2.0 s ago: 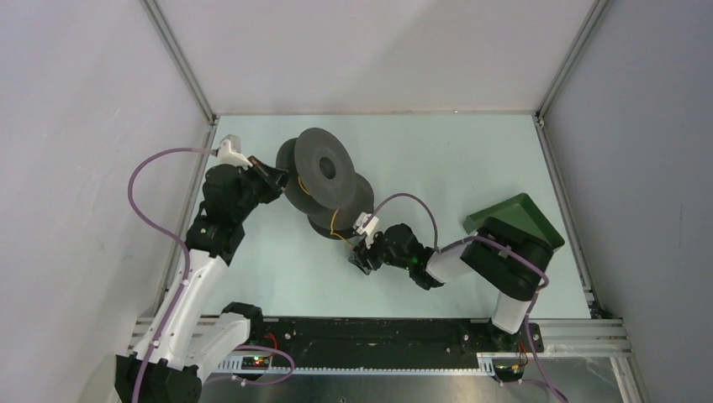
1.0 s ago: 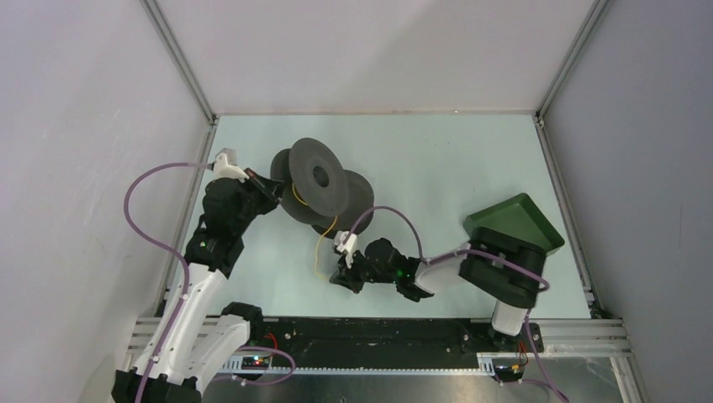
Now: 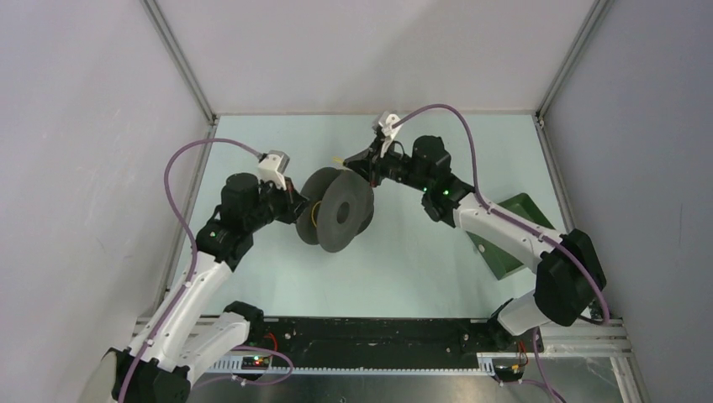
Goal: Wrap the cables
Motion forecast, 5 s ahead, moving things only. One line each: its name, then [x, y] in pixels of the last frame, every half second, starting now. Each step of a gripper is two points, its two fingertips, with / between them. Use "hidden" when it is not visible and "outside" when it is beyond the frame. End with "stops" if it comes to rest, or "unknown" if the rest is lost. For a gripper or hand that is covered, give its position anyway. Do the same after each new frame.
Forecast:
dark grey spool: [333, 209] [335, 196] [337, 176] [332, 164] [327, 152] [326, 151] [323, 146] [320, 140] [319, 133] [321, 133] [325, 136]
yellow cable: [325, 200] [336, 188] [347, 170] hidden hidden [346, 147] [340, 139] [336, 134] hidden hidden hidden
robot's left gripper: [310, 200]/[310, 200] [307, 192]/[307, 192] [308, 168]/[308, 168] [306, 161]/[306, 161] [299, 149]/[299, 149] [302, 152]/[302, 152] [297, 147]/[297, 147] [294, 141]/[294, 141] [292, 137]/[292, 137] [297, 139]/[297, 139] [302, 143]/[302, 143]
robot's right gripper: [343, 162]/[343, 162] [373, 176]/[373, 176] [382, 154]/[382, 154] [386, 137]/[386, 137] [379, 139]/[379, 139] [397, 130]/[397, 130] [379, 126]/[379, 126] [371, 114]/[371, 114] [365, 111]/[365, 111] [359, 114]/[359, 114] [360, 129]/[360, 129]

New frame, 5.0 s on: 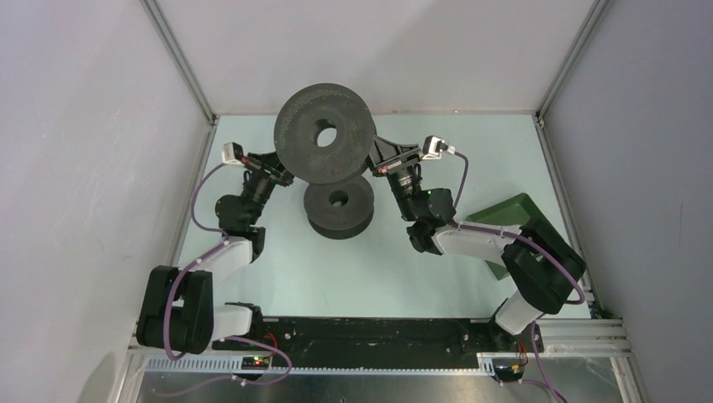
dark grey spool: [325, 136] [329, 137] [331, 138] [331, 139] [333, 142] [347, 179] [364, 225] [359, 246] [347, 261] [340, 272] [341, 275]
yellow cable: hidden hidden hidden hidden hidden hidden [343, 208] [339, 225] [333, 246] [330, 261] [331, 262]
robot's left gripper: [302, 143]/[302, 143] [305, 143]/[305, 143] [307, 144]/[307, 144] [306, 143]/[306, 143] [308, 146]/[308, 146] [324, 167]/[324, 167] [349, 207]/[349, 207] [356, 242]/[356, 242] [340, 251]/[340, 251] stops
robot's right gripper: [361, 129]/[361, 129] [359, 132]/[359, 132] [362, 141]/[362, 141] [367, 141]/[367, 142] [400, 136]/[401, 137] [436, 127]/[445, 121] [419, 158]/[423, 144] [396, 205]/[394, 185] [368, 235]/[362, 217] [349, 223]/[346, 208] [348, 236]/[342, 221]

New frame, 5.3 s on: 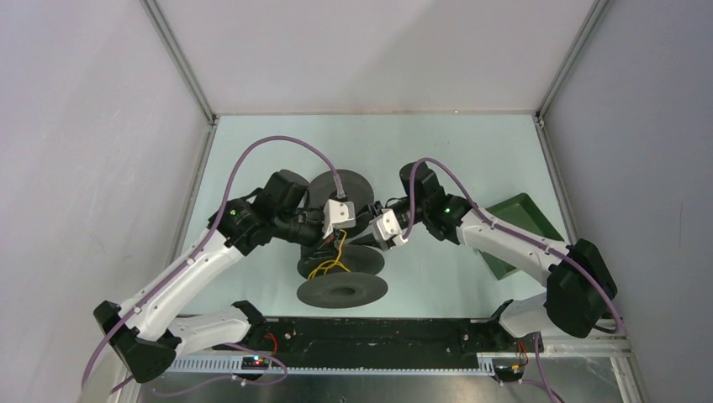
dark grey spool: [342, 276] [341, 276] [341, 276] [335, 264] [330, 250] [328, 241] [328, 235] [333, 224] [337, 202] [334, 189] [326, 181]
yellow cable: [331, 263] [331, 265] [331, 264] [332, 246] [334, 231] [334, 225] [332, 222] [326, 215] hidden hidden hidden
robot's left gripper: [342, 255]/[342, 255] [342, 255]/[342, 255] [341, 256]/[341, 256] [336, 246]/[336, 246] [325, 223]/[325, 223] [323, 223]/[323, 223] [319, 218]/[319, 218] [318, 196]/[318, 196] [318, 175]/[318, 175] [306, 160]/[306, 160] [298, 163]/[298, 163]
robot's right gripper: [348, 243]/[341, 230] [337, 241]/[333, 233] [333, 238]/[330, 229] [342, 222]/[342, 222] [368, 209]/[368, 209] [380, 218]/[380, 218] [385, 222]/[385, 222] [371, 214]/[371, 214] [364, 201]/[364, 201] [354, 191]/[354, 191] [358, 186]/[358, 186]

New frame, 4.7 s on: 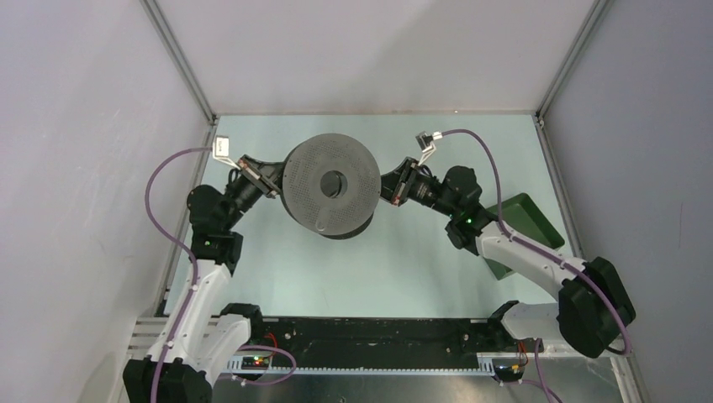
robot's left gripper: [301, 161]/[301, 161] [290, 163]/[290, 163] [284, 169]/[284, 169] [283, 170]/[283, 170] [286, 172]/[286, 172] [285, 171]/[285, 171] [287, 162]/[287, 162] [289, 162]/[289, 162] [295, 166]/[295, 166] stops
robot's right gripper: [361, 184]/[361, 184] [346, 196]/[346, 196] [338, 196]/[338, 196] [339, 195]/[339, 195] [346, 193]/[346, 193] [370, 202]/[370, 202] [382, 213]/[382, 213] [381, 189]/[385, 188] [373, 177]/[376, 177] [364, 176]/[364, 176] [356, 181]/[356, 181]

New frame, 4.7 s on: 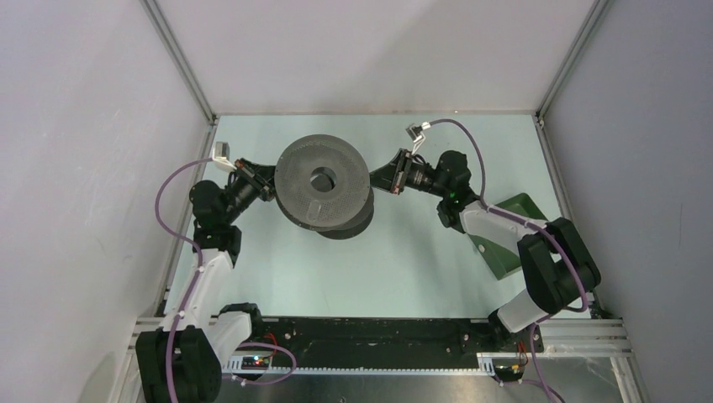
dark grey spool: [322, 183] [320, 177] [319, 177] [318, 177] [315, 175] [308, 171] [292, 164] [266, 156] [269, 168] [269, 179] [273, 185]
yellow cable: hidden hidden hidden hidden hidden hidden hidden [270, 169] [272, 181] [275, 189] [282, 194]
robot's left gripper: [295, 166]/[295, 166] [292, 162]/[292, 162] [290, 164]/[290, 164] [289, 165]/[289, 165] [289, 165]/[289, 165] [287, 164]/[287, 164] [255, 147]/[255, 147] [242, 154]/[242, 154] [244, 164]/[244, 163] [249, 191]/[249, 185] [240, 214]/[242, 204]
robot's right gripper: [360, 179]/[360, 179] [352, 179]/[352, 179] [344, 181]/[344, 181] [341, 179]/[341, 179] [346, 178]/[346, 179] [358, 174]/[359, 176] [398, 171]/[399, 172] [411, 179]/[413, 179] [414, 179]/[417, 180] [417, 179]/[420, 180] [426, 183]/[429, 184]

